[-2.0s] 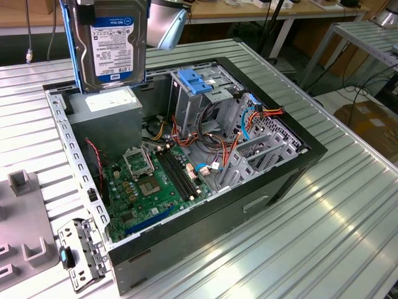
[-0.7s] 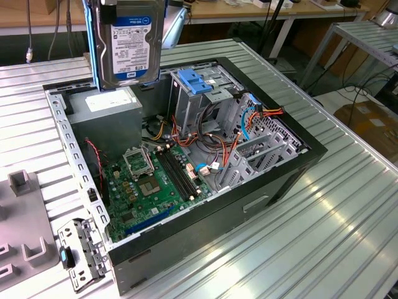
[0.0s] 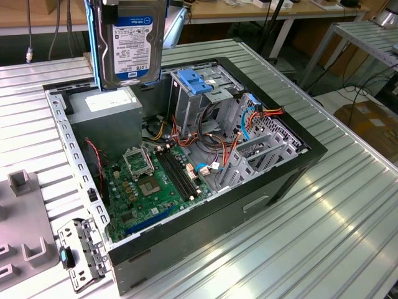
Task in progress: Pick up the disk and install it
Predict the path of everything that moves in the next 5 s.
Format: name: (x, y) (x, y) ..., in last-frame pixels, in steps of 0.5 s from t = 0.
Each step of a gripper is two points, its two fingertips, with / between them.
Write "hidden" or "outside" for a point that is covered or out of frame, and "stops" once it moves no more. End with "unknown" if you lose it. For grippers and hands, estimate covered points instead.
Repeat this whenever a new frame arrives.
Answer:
hard disk in blue caddy: (128, 40) (128, 40) (130, 43) (134, 48) (135, 50) (137, 51) (138, 53) (139, 54) (141, 56) (143, 58) (145, 59)
gripper: (105, 14)/(111, 23) (105, 14)/(111, 23) (105, 15)/(112, 24) (111, 21)/(118, 31) (112, 23)/(120, 33) (113, 24)/(120, 35) (114, 26)/(122, 36) (116, 27)/(123, 38) (118, 29)/(125, 40) (120, 31)/(128, 42) (121, 33)/(129, 44)

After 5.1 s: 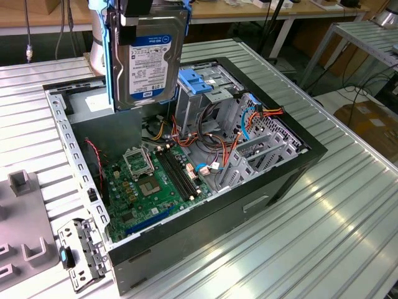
hard disk in blue caddy: (146, 60) (150, 66) (153, 71) (157, 75) (157, 75) (157, 75) (162, 74) (169, 73) (176, 72) (180, 75) (184, 78)
gripper: (121, 33)/(129, 44) (125, 38)/(133, 50) (130, 44)/(138, 56) (133, 48)/(142, 60) (133, 48)/(142, 60) (133, 48)/(142, 60) (137, 47)/(146, 59) (149, 46)/(158, 58) (158, 45)/(168, 56) stops

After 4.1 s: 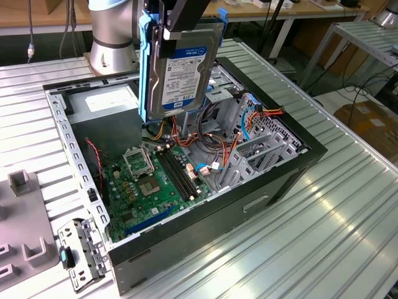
hard disk in blue caddy: (178, 72) (181, 75) (184, 79) (188, 83) (191, 86) (197, 87) (206, 86) (215, 84) (225, 82) (238, 85) (251, 89)
gripper: (158, 45)/(168, 56) (158, 45)/(168, 56) (159, 45)/(168, 56) (162, 49)/(172, 61) (170, 60)/(181, 72) (178, 62)/(189, 74) (191, 60)/(202, 72) (200, 59)/(211, 70) (212, 57)/(223, 68) (223, 61)/(235, 72) (241, 65)/(253, 76)

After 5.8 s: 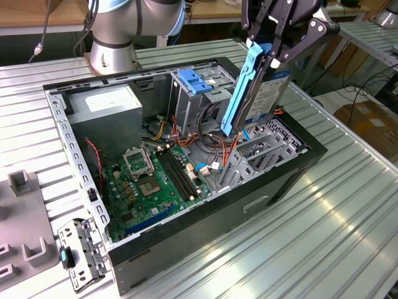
hard disk in blue caddy: (259, 90) (263, 95) (266, 100) (269, 105) (272, 110) (273, 113) (273, 113) stops
gripper: (251, 67)/(264, 78) (261, 70)/(274, 81) (268, 79)/(280, 90) (271, 86)/(284, 97) (271, 90)/(283, 101) (270, 92)/(282, 102) (269, 94)/(281, 104) stops

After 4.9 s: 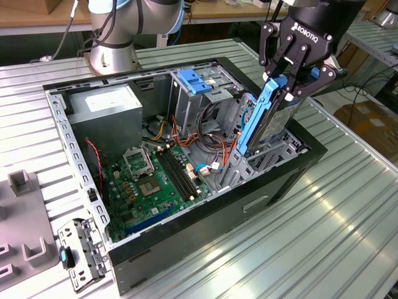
hard disk in blue caddy: (271, 115) (270, 116) (270, 117) (270, 117) (270, 118) (269, 118) (266, 126) (260, 137) (255, 149) (249, 161) (249, 161)
gripper: (268, 96)/(279, 106) (267, 97)/(278, 108) (266, 98)/(277, 108) (265, 98)/(277, 109) (265, 99)/(276, 109) (265, 99)/(276, 110) (264, 101)/(275, 112) (263, 103)/(274, 114) (261, 102)/(275, 115) (260, 112)/(268, 121) (264, 121)/(265, 121)

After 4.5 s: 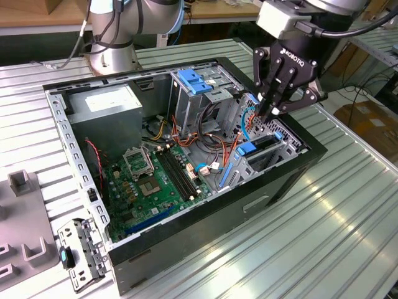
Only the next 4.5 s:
gripper: (260, 112)/(268, 121) (264, 121)/(265, 121) (263, 125)/(264, 125) (263, 125)/(263, 126) (263, 125)/(263, 126) (264, 125)/(264, 126) (267, 124)/(268, 124) (272, 123)/(272, 123) (275, 121)/(275, 122) (277, 119)/(277, 120)

